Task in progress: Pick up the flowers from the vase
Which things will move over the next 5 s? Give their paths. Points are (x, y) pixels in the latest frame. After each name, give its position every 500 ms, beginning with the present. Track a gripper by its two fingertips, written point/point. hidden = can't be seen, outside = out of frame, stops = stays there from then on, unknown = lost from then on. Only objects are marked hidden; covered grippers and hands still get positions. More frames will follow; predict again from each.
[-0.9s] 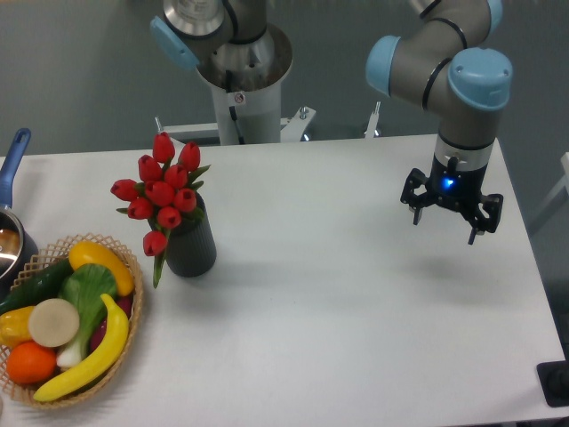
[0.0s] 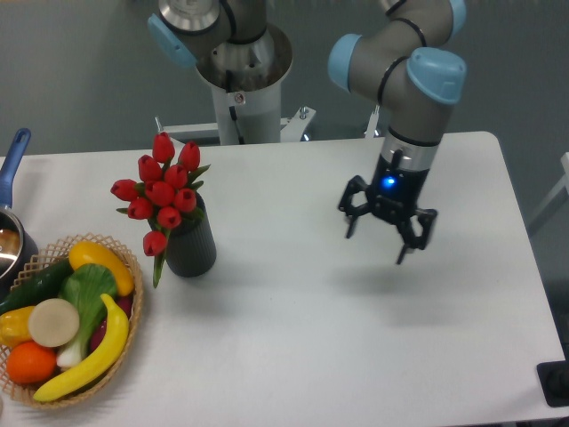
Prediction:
red tulip bouquet: (164, 197) (159, 196) (155, 194) (155, 191) (156, 187) (157, 183) (153, 180) (155, 177) (149, 163) (149, 146) (159, 120)
dark cylindrical vase: (187, 235) (187, 235) (187, 235) (184, 233) (182, 231) (179, 229) (179, 228) (177, 222) stops
gripper: (398, 260)/(350, 237) (312, 257)/(269, 225) (221, 229)/(187, 193) (193, 217)/(161, 179) (191, 199)/(158, 163) (194, 212)/(161, 174) (184, 215)/(153, 176) (165, 208)/(149, 187) (153, 187)/(152, 186) (155, 175)/(155, 174) (148, 155)/(146, 154)

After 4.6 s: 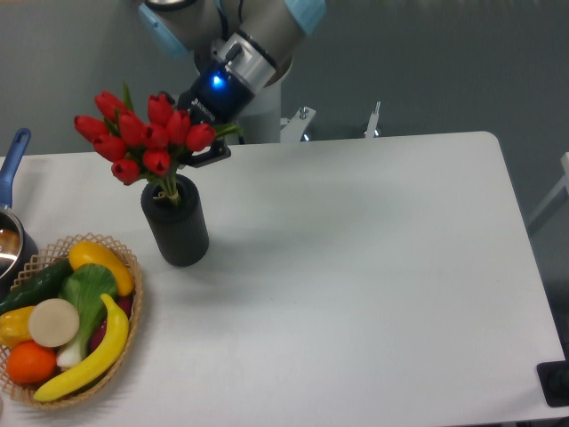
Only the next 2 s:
red tulip bouquet: (149, 142) (161, 113) (173, 85) (283, 121) (383, 191)
gripper: (156, 173)/(155, 172) (144, 146)/(143, 145) (149, 115)/(147, 114) (304, 161)/(303, 161) (404, 210)/(403, 210)

